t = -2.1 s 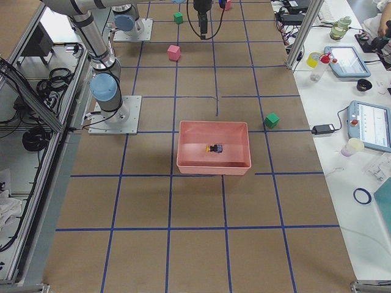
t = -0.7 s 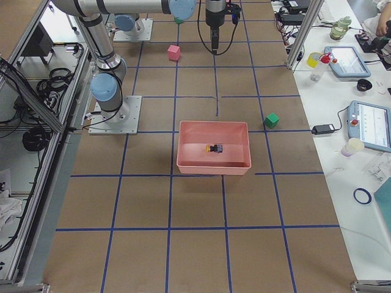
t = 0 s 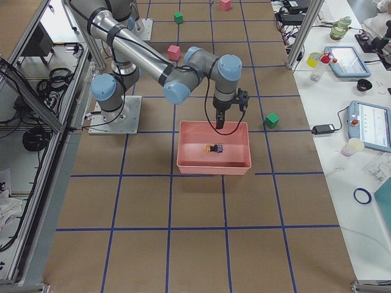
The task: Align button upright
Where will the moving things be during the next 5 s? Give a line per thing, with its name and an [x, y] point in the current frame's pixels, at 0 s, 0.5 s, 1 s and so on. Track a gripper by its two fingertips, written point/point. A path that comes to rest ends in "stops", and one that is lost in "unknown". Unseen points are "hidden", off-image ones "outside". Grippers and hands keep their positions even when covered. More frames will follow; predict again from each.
robot's right gripper: [220, 107]/[219, 123] [214, 129]/[214, 145] [215, 134]/[215, 149] [215, 135]/[214, 151] [216, 137]/[216, 153] [216, 139]/[217, 155] [217, 140]/[220, 156] stops

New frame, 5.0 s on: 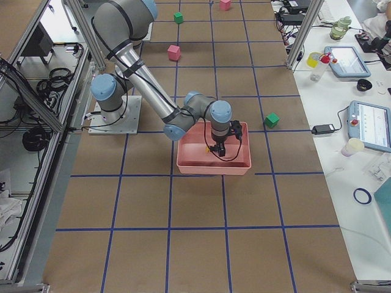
yellow-capped black push button: [214, 148] [214, 149] [215, 149] [217, 147] [219, 132] [222, 99] [225, 66] [220, 61] [214, 59] [212, 62] [212, 63]
robot's right gripper: [217, 140]/[221, 156] [216, 142]/[219, 155] [216, 147]/[217, 154] [217, 147]/[218, 153] [226, 136]/[228, 143] [233, 103]/[235, 110] [229, 68]/[229, 73] [222, 57]/[222, 62] [216, 60]/[217, 64] [215, 62]/[215, 66] [214, 62]/[214, 67]

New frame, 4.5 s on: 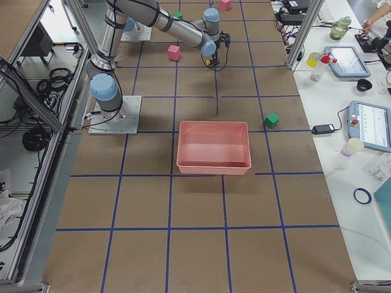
robot's left gripper: outside outside outside outside outside [211, 16]/[212, 24] [211, 37]/[213, 44] [211, 50]/[212, 57] [210, 58]/[211, 65] [209, 61]/[210, 68] [211, 64]/[211, 66]
robot's right gripper: [215, 62]/[215, 66] [214, 62]/[214, 67] [215, 47]/[217, 57] [213, 36]/[216, 47] [204, 31]/[206, 42] [208, 30]/[210, 41] [210, 34]/[212, 45] stops

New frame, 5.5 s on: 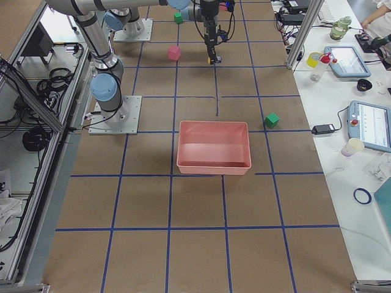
robot's left gripper: [211, 61]/[213, 64] [211, 62]/[215, 63] [208, 62]/[213, 63] [207, 59]/[212, 60] [208, 60]/[213, 61] [208, 62]/[213, 63] [208, 63]/[213, 64] [208, 59]/[219, 61] [210, 52]/[224, 53] [217, 39]/[231, 38] [219, 14]/[229, 18]

